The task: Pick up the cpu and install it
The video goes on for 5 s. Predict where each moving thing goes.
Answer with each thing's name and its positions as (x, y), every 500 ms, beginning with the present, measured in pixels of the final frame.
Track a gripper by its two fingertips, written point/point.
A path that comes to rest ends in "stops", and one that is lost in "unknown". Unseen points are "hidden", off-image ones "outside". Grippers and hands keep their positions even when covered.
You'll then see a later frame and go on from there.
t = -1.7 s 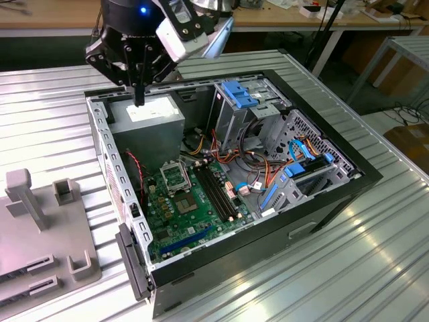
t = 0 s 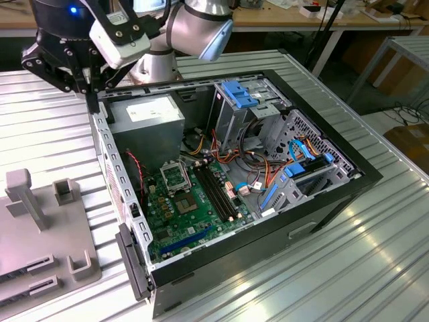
gripper: (95, 109)/(95, 109) (86, 110)/(85, 110) (78, 112)/(77, 112) (70, 113)/(70, 113) (64, 114)/(63, 114) (57, 115)/(57, 115) (50, 116)/(49, 116) (49, 116)/(49, 117) (42, 118)/(42, 118) (25, 121)/(24, 121) (9, 124)/(8, 124)

